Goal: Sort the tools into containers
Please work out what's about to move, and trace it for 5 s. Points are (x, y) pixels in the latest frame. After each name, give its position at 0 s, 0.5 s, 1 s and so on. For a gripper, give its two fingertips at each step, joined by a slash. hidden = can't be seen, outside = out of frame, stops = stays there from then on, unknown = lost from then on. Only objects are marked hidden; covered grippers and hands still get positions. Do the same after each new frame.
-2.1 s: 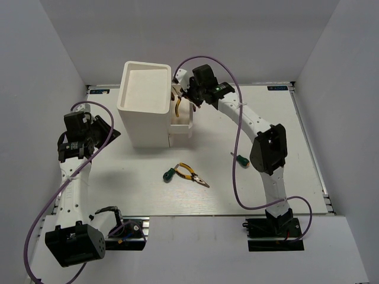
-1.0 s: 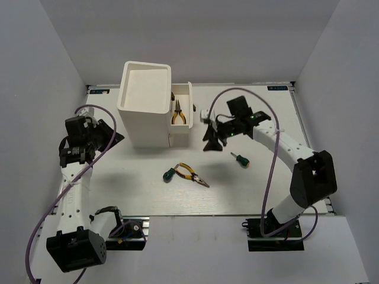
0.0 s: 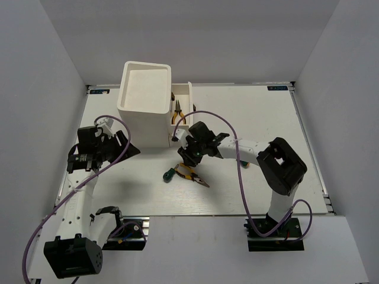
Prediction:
large yellow-and-black pliers: (191, 175) (193, 175) (197, 177) (200, 127) (188, 95) (179, 93) (178, 99) (180, 103) (182, 104) (179, 104) hidden
white drawer with brown handle: (181, 108) (181, 108) (181, 108) (181, 108) (181, 108) (181, 108) (181, 108) (181, 108) (181, 108) (177, 108) (169, 108)
robot's left gripper: (130, 155)/(139, 151) (131, 155)/(138, 153) (132, 156)/(139, 155) (143, 155)/(146, 155) (146, 108)/(152, 109) (151, 109)/(158, 111) (160, 112)/(164, 113) (117, 102)/(128, 99) (90, 100)/(92, 99) (113, 100)/(113, 99) (124, 99)/(125, 99)
robot's right gripper: (185, 165)/(187, 160) (188, 171)/(190, 167) (192, 171)/(192, 171) (197, 124)/(198, 123) (192, 77)/(193, 77) (180, 88)/(181, 88) (176, 85)/(178, 86) (209, 90)/(209, 90) (205, 103)/(205, 103) (193, 107)/(193, 107) (182, 107)/(182, 107)

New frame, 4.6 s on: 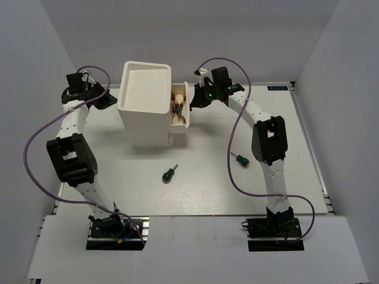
white drawer with brown handle: (176, 108) (167, 108) (159, 108) (160, 108) stops
white drawer with brown handle: hidden hidden (160, 120) (161, 120) (161, 120) (162, 120) (163, 120) (163, 120) (163, 120) (164, 120) (168, 120)
robot's left gripper: (116, 101)/(117, 100) (124, 99)/(125, 99) (124, 100)/(125, 99) (122, 108)/(127, 105) (122, 112)/(127, 108) (121, 114)/(128, 109) (120, 116)/(128, 110) (120, 119)/(128, 111) stops
robot's right gripper: (190, 106)/(190, 106) (180, 107)/(180, 107) (172, 106)/(172, 106) (177, 118)/(181, 117) (177, 121)/(182, 116) (178, 122)/(181, 116) (179, 120)/(181, 113) (181, 125)/(182, 117) (179, 120)/(180, 111) (177, 121)/(178, 113) (177, 118)/(177, 118)

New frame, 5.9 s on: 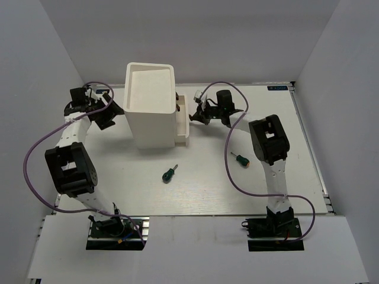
green stubby screwdriver: (169, 174) (169, 174) (169, 174) (169, 174) (169, 174) (169, 174) (169, 174) hidden hidden hidden (181, 130)
white drawer with brown handle: (176, 120) (181, 120) (185, 121) stops
robot's left gripper: (115, 122)/(125, 113) (106, 120)/(118, 110) (136, 124)/(136, 124) (160, 151)/(167, 154) (166, 163)/(176, 168) (162, 174)/(172, 178) (164, 175)/(171, 178) (192, 141)/(199, 145) (190, 127)/(197, 131) (183, 121)/(190, 124) (187, 116)/(193, 118)
robot's right gripper: (192, 118)/(192, 118) (202, 127)/(208, 115) (224, 118)/(224, 118) (234, 145)/(242, 138) (239, 166)/(247, 158) (238, 164)/(247, 157) (238, 163)/(247, 156) (243, 158)/(243, 158) (245, 156)/(245, 156) (246, 156)/(246, 155) (240, 159)/(249, 153)

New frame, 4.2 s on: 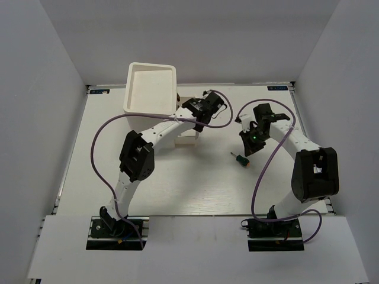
green screwdriver with orange cap: (241, 160) (241, 160) (241, 160) (238, 154) (216, 122) (188, 119) (183, 123) (182, 120) stops
robot's left gripper: (186, 123)/(192, 127) (181, 118)/(191, 122) (193, 118)/(194, 118) (153, 107)/(169, 108) (129, 135)/(146, 131) (119, 142)/(136, 134) (126, 144)/(132, 140) (95, 93)/(101, 86) (102, 113)/(106, 109) (104, 105)/(108, 102) (120, 116)/(124, 114)
robot's right gripper: (246, 155)/(246, 155) (241, 158)/(249, 154) (239, 162)/(248, 156) (241, 165)/(246, 161) (213, 117)/(217, 114) (185, 122)/(190, 121) (195, 115)/(195, 115) (214, 111)/(221, 108) (213, 115)/(213, 115) (205, 116)/(205, 116) (204, 115)/(204, 115)

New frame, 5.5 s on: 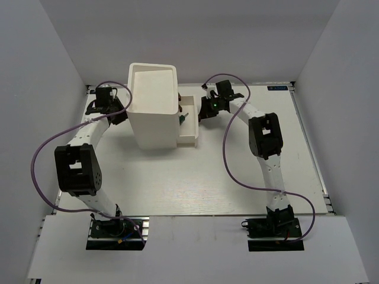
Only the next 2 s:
white drawer with brown handle: (185, 120) (177, 120) (167, 121) stops
robot's left gripper: (126, 118)/(129, 116) (127, 120)/(130, 118) (126, 121)/(130, 119) (112, 129)/(125, 119) (114, 130)/(132, 125)
robot's right gripper: (198, 119)/(198, 118) (189, 117)/(189, 117) (180, 120)/(180, 120) (186, 124)/(194, 122) (218, 119)/(232, 113)

